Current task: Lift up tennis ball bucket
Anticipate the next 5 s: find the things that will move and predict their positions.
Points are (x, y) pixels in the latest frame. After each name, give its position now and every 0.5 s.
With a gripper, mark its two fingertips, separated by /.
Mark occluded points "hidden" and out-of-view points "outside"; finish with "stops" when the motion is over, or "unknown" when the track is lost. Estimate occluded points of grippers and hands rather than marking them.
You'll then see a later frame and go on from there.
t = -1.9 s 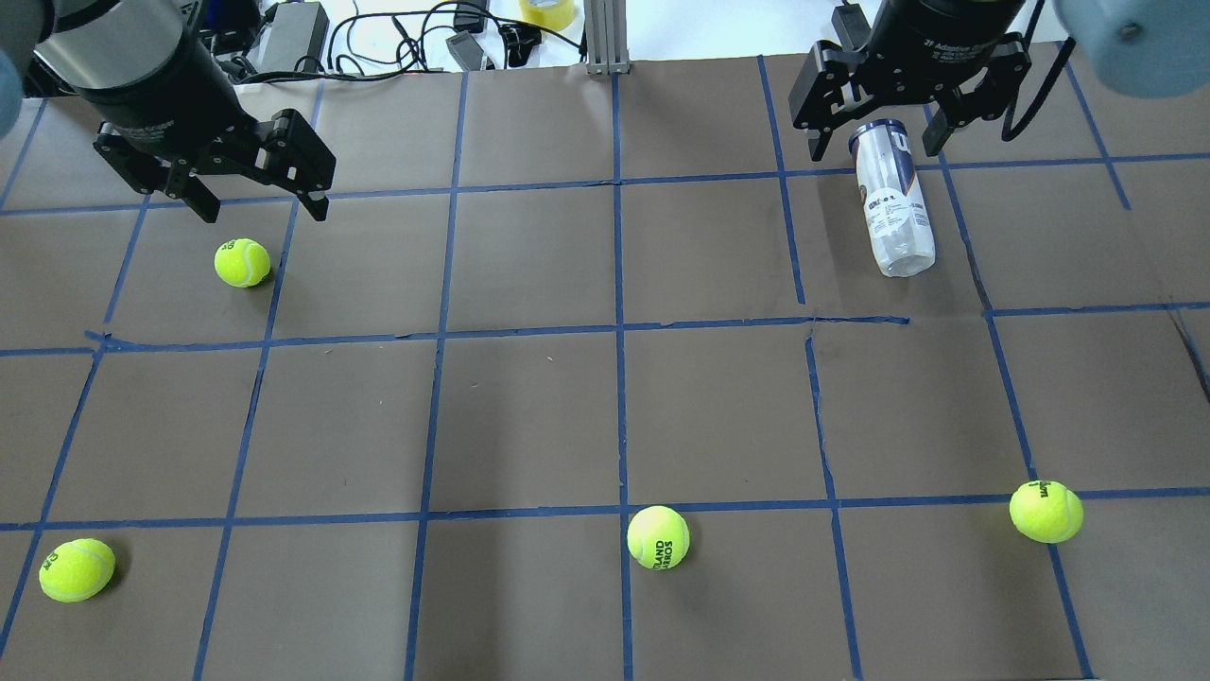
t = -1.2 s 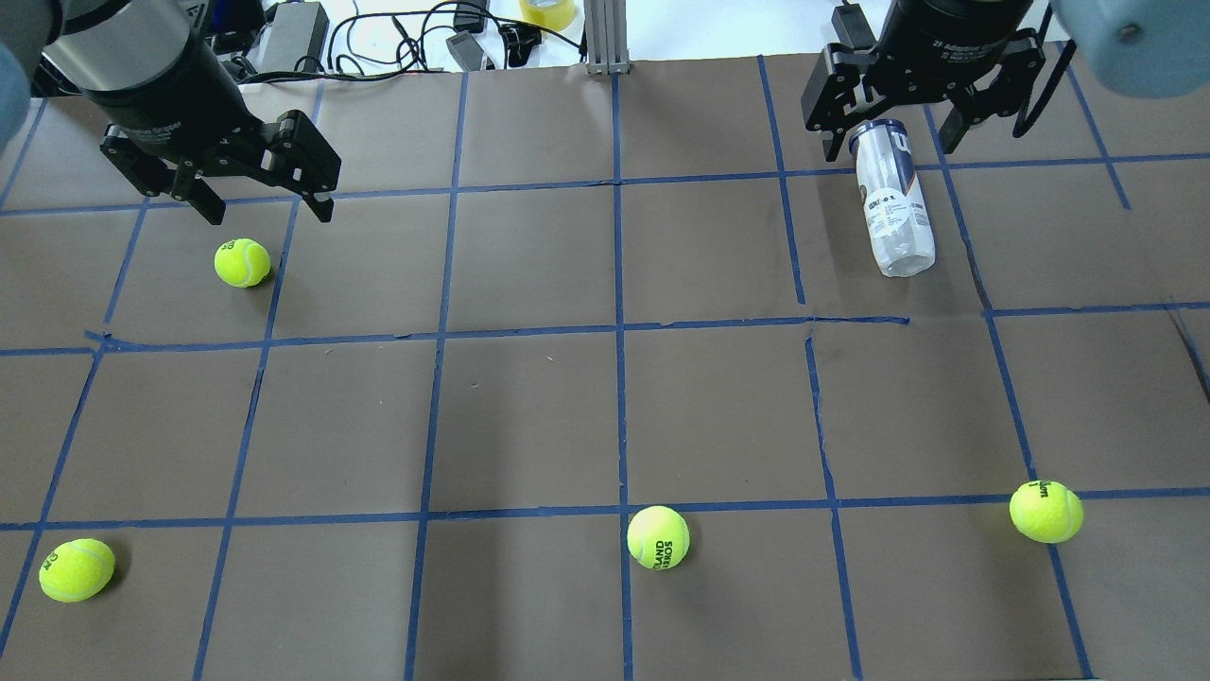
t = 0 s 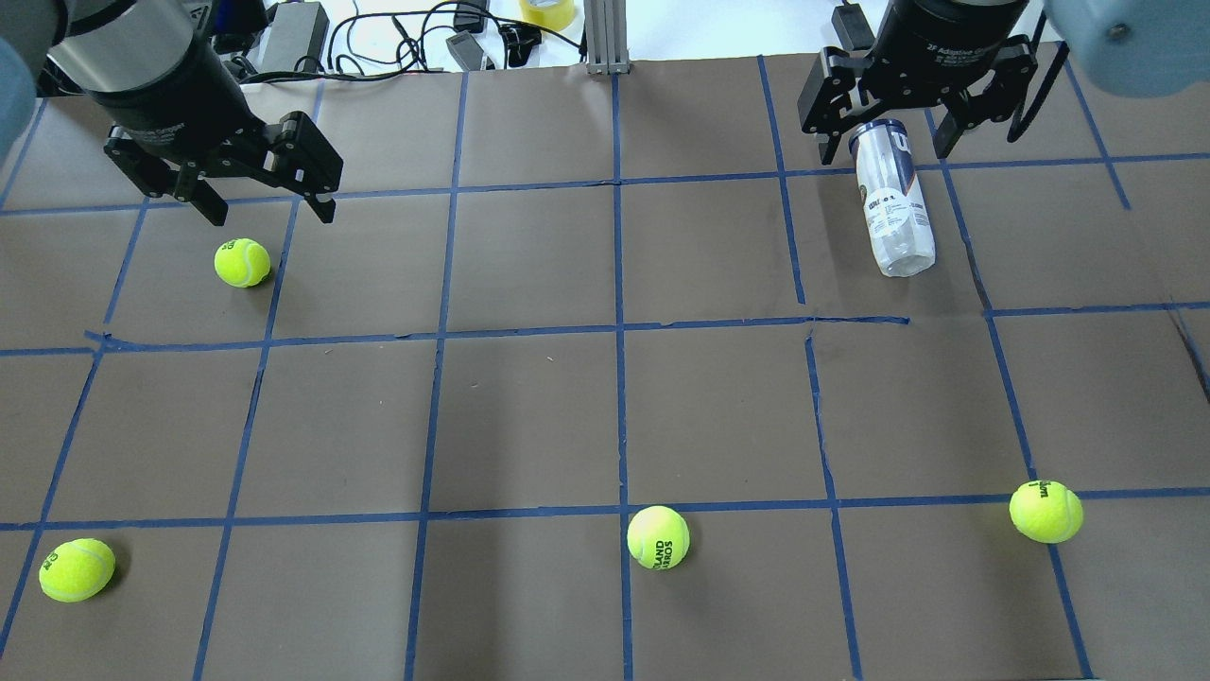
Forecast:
white tennis ball can with dark blue rim: (892, 197) (892, 197) (892, 197) (892, 197) (892, 197) (893, 194) (893, 190) (894, 186) (843, 189) (746, 200) (649, 210)
robot's left gripper: (229, 218)/(327, 215) (230, 217)/(328, 214) (234, 219)/(331, 216) (234, 226)/(331, 224) (237, 233)/(333, 231) (236, 233)/(333, 231) (236, 233)/(333, 230) (236, 230)/(332, 227) (236, 227)/(332, 224) (230, 223)/(327, 220) (193, 217)/(292, 209)
robot's right gripper: (829, 154)/(934, 149) (844, 137)/(947, 136) (860, 139)/(955, 138) (890, 144)/(968, 143) (870, 167)/(936, 163) (858, 193)/(921, 189) (857, 201)/(915, 197) (865, 199)/(908, 196) (847, 184)/(893, 176) (749, 196)/(787, 173) (653, 227)/(669, 189)

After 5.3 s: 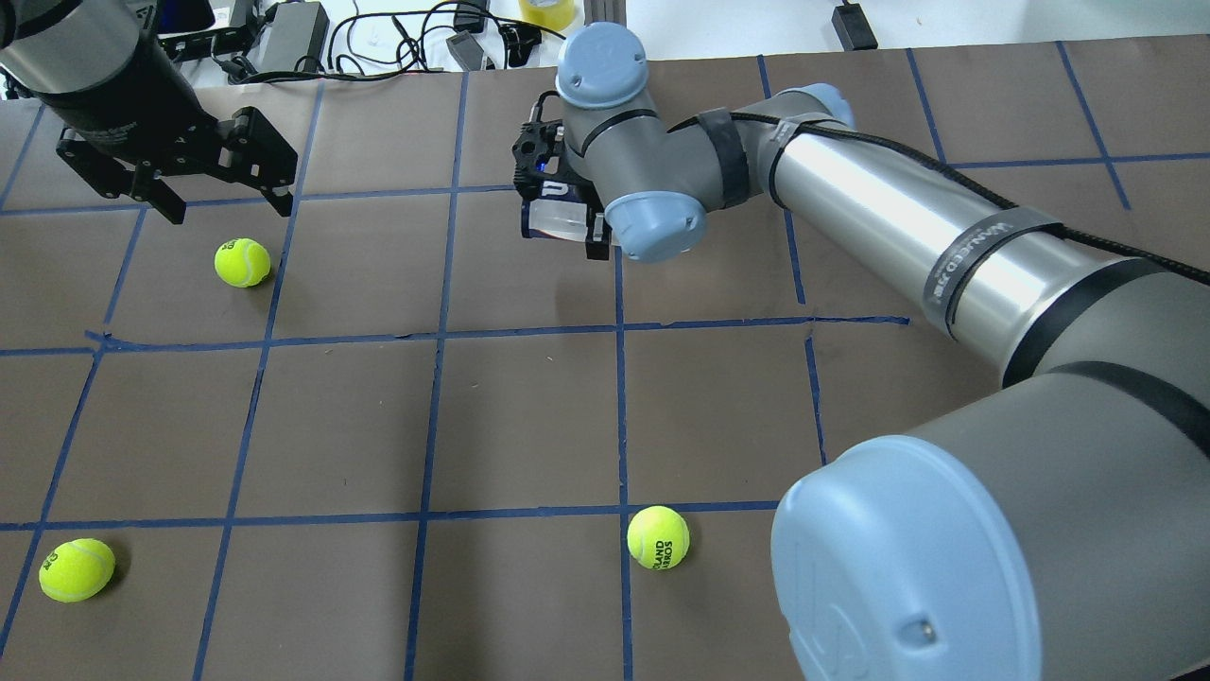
white tennis ball can with dark blue rim: (597, 216) (567, 229) (542, 240) stops
robot's left gripper: (187, 216)/(285, 209) (189, 217)/(287, 209) (193, 220)/(290, 211) (193, 220)/(291, 212) (194, 221)/(291, 213) (209, 222)/(304, 213) (265, 208)/(349, 195) (316, 215)/(389, 200) (374, 216)/(435, 196) (415, 223)/(467, 201) (444, 237)/(490, 213)
robot's right gripper: (606, 242)/(611, 200) (561, 256)/(556, 213) (546, 265)/(540, 221) (543, 267)/(535, 209) (586, 227)/(582, 164) (716, 165)/(728, 92) (802, 133)/(870, 70) (800, 124)/(899, 102) (790, 130)/(894, 126) (799, 167)/(906, 163) (799, 168)/(905, 164)

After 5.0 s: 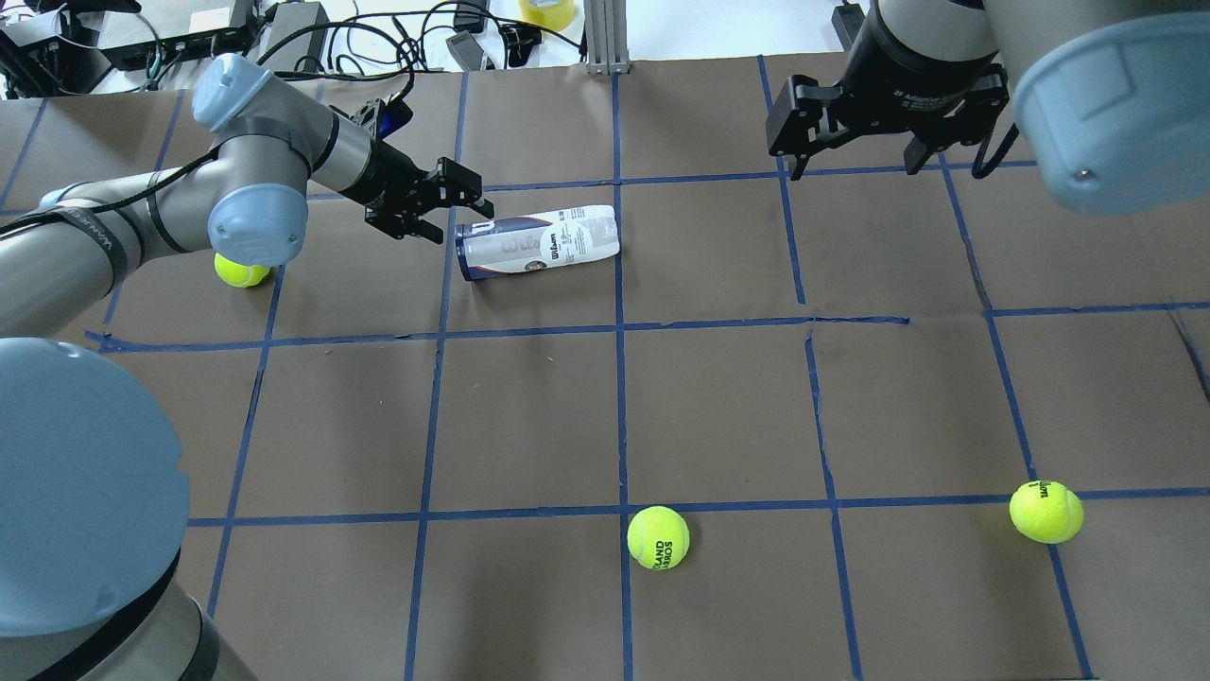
white tennis ball can with dark blue rim: (537, 242) (537, 242) (551, 238) (518, 208) (472, 172) (462, 172) (480, 198) (492, 207) (504, 205) (515, 204) (520, 204)
robot's left gripper: (443, 236)/(490, 212) (457, 249)/(501, 223) (480, 243)/(503, 227) (472, 191)/(480, 184) (429, 117)/(430, 117) (449, 114)/(449, 114) (484, 147)/(484, 147) (500, 159)/(500, 159) (510, 156)/(511, 156) (483, 145)/(537, 152) (435, 117)/(516, 127)

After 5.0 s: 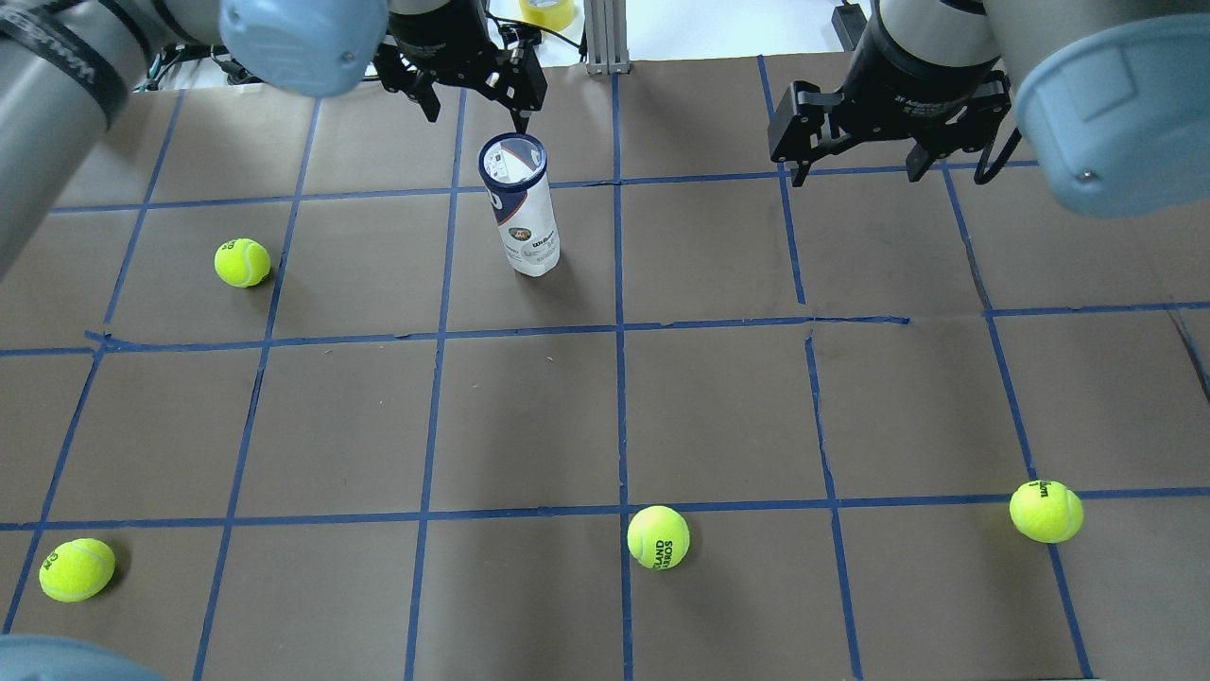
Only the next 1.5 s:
robot's left gripper: (438, 118)/(519, 128) (336, 143)/(428, 142) (294, 175)/(387, 167) (273, 206)/(368, 205)

